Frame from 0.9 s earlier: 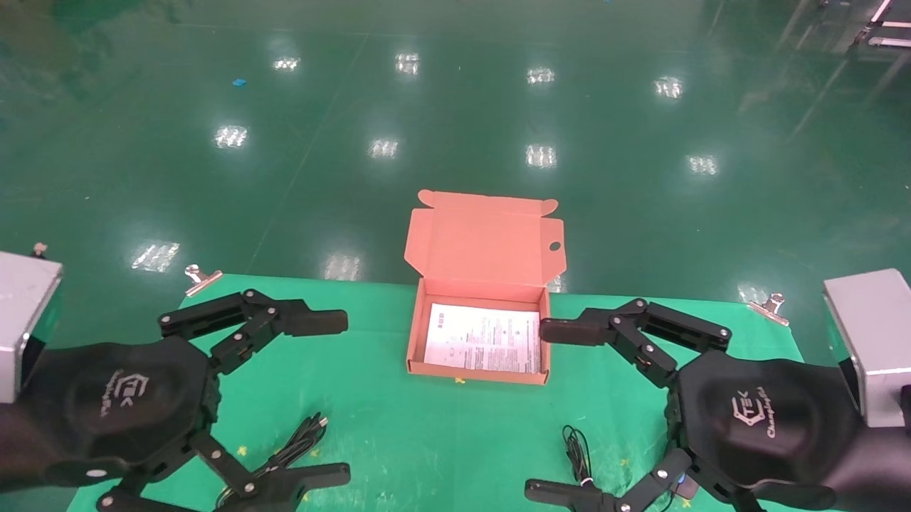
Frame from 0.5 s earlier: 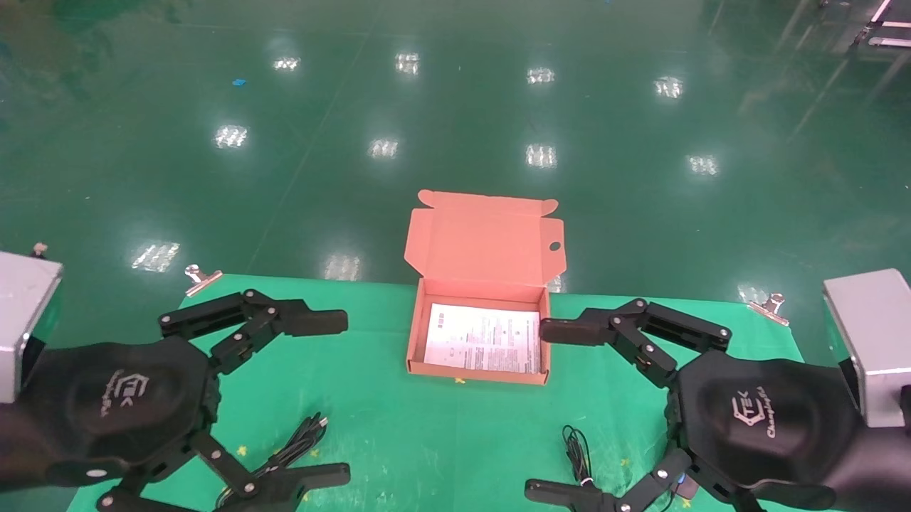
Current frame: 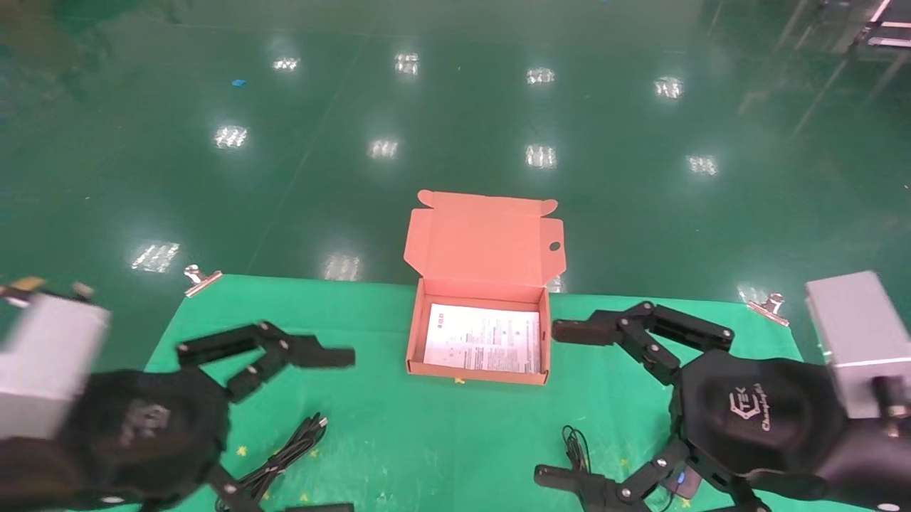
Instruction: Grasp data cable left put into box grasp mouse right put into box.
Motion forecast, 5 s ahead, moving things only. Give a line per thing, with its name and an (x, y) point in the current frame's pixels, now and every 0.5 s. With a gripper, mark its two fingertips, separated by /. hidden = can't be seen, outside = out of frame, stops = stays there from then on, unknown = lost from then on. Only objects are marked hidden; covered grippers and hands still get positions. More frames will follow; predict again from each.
black bundled data cable: (272, 465) (272, 465) (272, 465) (272, 465) (272, 465) (272, 465) (272, 465) (270, 464) (255, 466) (242, 333) (285, 189)
black wired mouse: (682, 464) hidden hidden (682, 464) (682, 464) (682, 464) (682, 464) (682, 464) hidden (652, 357) (547, 240)
robot's left gripper: (343, 488)/(345, 373) (327, 511)/(336, 424) outside/(313, 441) (275, 495)/(279, 434) (271, 494)/(263, 439) (274, 496)/(264, 443) (275, 492)/(267, 446) (276, 481)/(272, 457) (266, 467)/(265, 459) (251, 348)/(251, 342) (287, 210)/(286, 204)
robot's right gripper: (553, 464)/(561, 356) (561, 510)/(566, 422) outside/(590, 482) outside/(612, 481) (585, 508)/(605, 458) (581, 510)/(603, 463) (581, 506)/(599, 466) (582, 496)/(592, 475) (592, 472)/(595, 466) (615, 317)/(618, 313) (543, 157)/(547, 153)

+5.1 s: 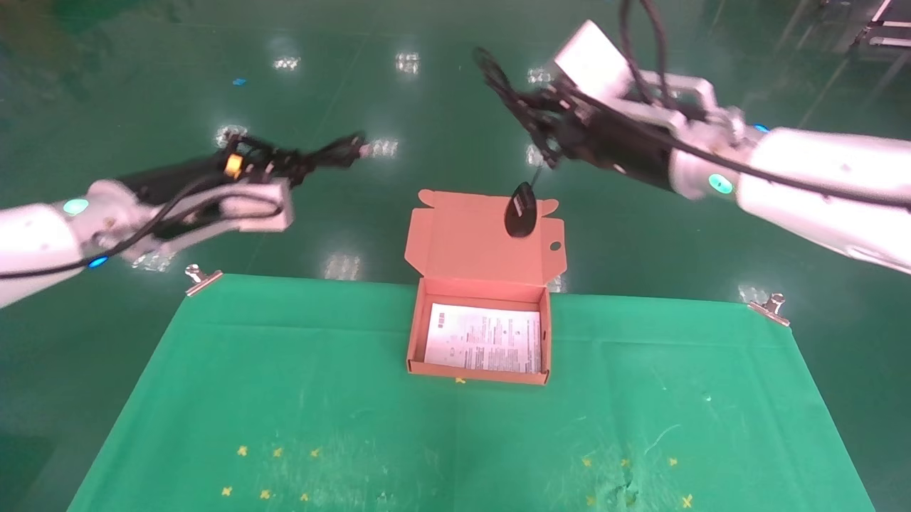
black bundled data cable: (296, 161) (327, 154) (311, 191) (288, 213) (280, 215) (300, 221) (395, 255) (459, 289) (474, 312) (477, 318) (487, 327)
black wired mouse: (521, 210) (469, 200) (480, 251) (464, 299) (453, 319) (465, 328) (472, 332) stops
robot's left gripper: (296, 194)/(296, 187) (328, 164)/(327, 157) (323, 189)/(323, 182) (286, 224)/(285, 218) (280, 227)/(279, 221) (295, 232)/(295, 226) (384, 262)/(385, 257) (453, 298)/(455, 293) (470, 322)/(472, 317) (462, 311)/(466, 299) (437, 271)/(442, 239)
robot's right gripper: (525, 138)/(529, 133) (468, 110)/(472, 105) (458, 141)/(462, 137) (445, 201)/(448, 197) (462, 260)/(465, 257) (468, 271)/(473, 266) (516, 245)/(533, 232) (577, 243)/(614, 219) (592, 255)/(639, 226) (594, 249)/(641, 220) (604, 230)/(653, 197)

